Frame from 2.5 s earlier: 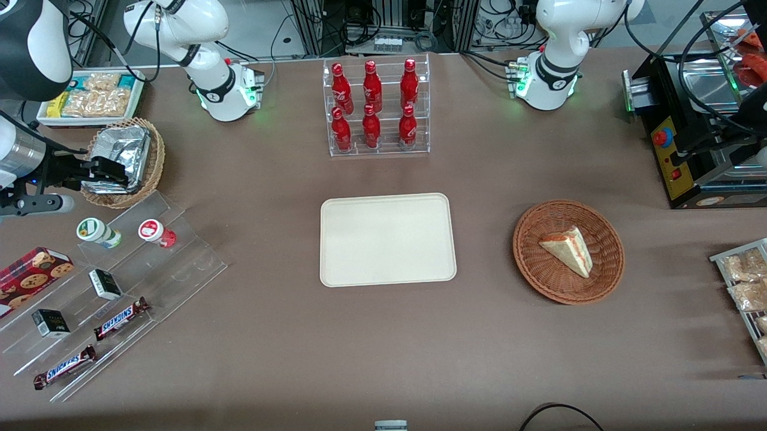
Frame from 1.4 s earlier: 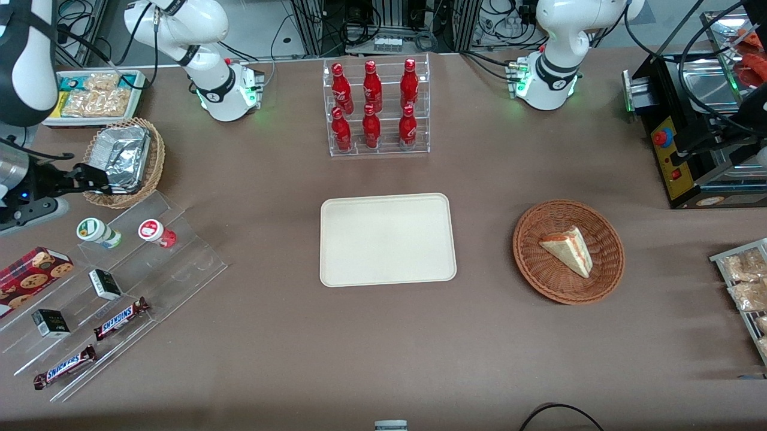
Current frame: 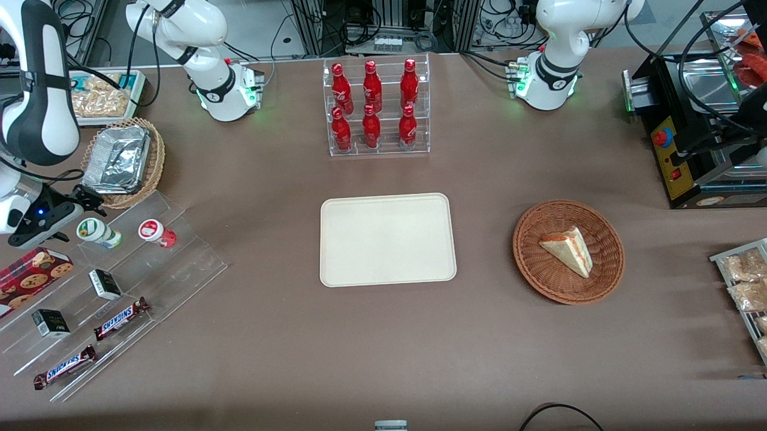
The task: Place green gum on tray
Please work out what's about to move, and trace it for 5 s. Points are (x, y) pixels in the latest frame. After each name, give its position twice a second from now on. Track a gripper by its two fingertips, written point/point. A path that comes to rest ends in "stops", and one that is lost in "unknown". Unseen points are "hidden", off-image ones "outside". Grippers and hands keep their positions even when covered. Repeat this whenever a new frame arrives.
white gum bottle with green label: (98, 232) (98, 232) (98, 232) (94, 232) (119, 233) (144, 234) (204, 230) hidden hidden hidden hidden
gripper: (68, 238)/(103, 215) (73, 240)/(107, 217) (87, 236)/(107, 223) (78, 238)/(100, 224) (74, 238)/(97, 222) (118, 240)/(140, 226) (194, 235)/(215, 223) (262, 226)/(283, 219) (321, 230)/(342, 226) (357, 233)/(378, 232) (368, 234)/(387, 233)

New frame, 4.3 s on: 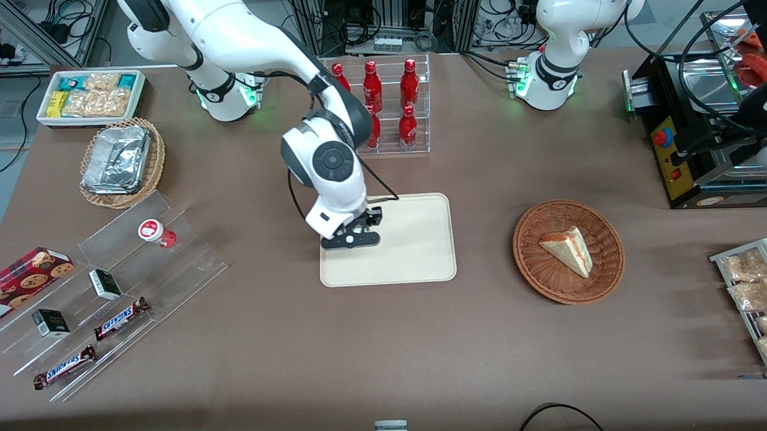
gripper: (344, 230)/(365, 228) (364, 235)/(384, 234) (370, 234)/(389, 233) (369, 235)/(397, 233) (369, 236)/(400, 233) (366, 236)/(397, 233) (358, 230)/(391, 226) (338, 220)/(373, 213) (290, 211)/(329, 202) (258, 210)/(300, 203) (208, 219)/(252, 215)

